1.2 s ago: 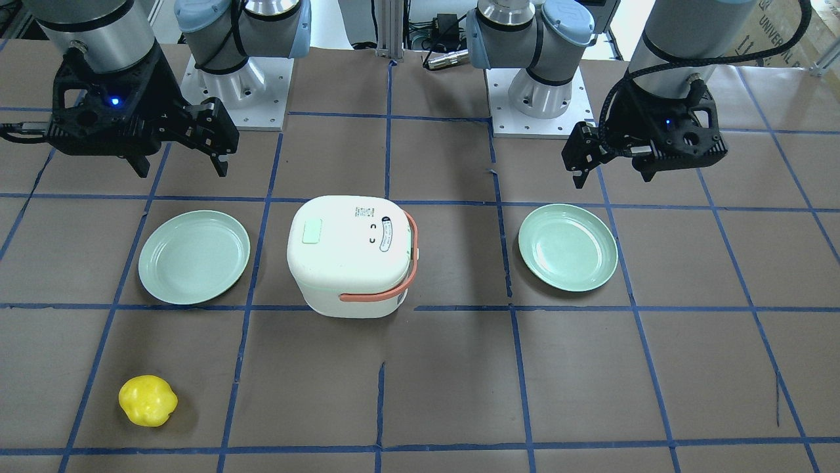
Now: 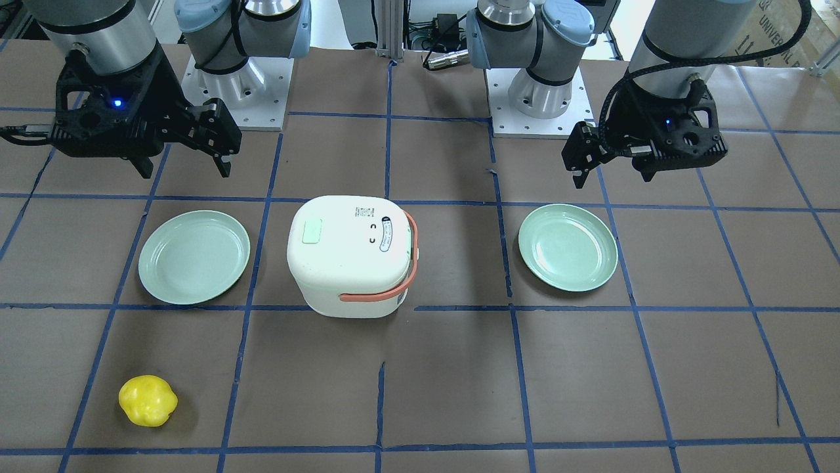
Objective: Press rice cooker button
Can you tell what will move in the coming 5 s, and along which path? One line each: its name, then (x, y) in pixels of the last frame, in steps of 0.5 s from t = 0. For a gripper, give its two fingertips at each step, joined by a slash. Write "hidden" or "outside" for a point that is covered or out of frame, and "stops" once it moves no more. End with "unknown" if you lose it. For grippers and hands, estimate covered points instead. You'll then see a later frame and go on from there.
robot's right gripper: (225, 173)/(153, 173) (223, 173)/(172, 175) (217, 164)/(216, 164) (269, 181)/(269, 181) (298, 206)/(298, 206) (299, 224)/(299, 224) (305, 229)/(304, 229) (309, 233)/(308, 233) stops

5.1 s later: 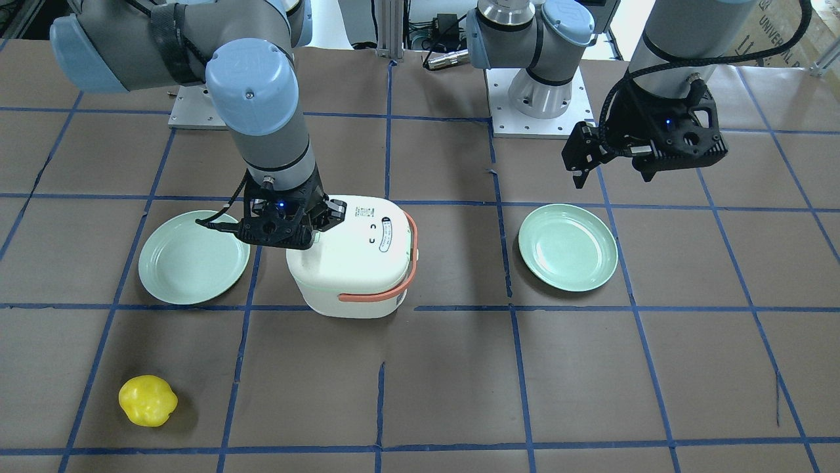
robot's right gripper: (310, 236)/(310, 235) (318, 239)/(293, 237) (285, 214)/(240, 211) (236, 178)/(160, 177) (232, 188)/(161, 188) (231, 189)/(161, 188) (231, 189)/(161, 187) (232, 188)/(161, 187) (233, 188)/(163, 186) (235, 182)/(167, 179) (236, 182)/(167, 179)

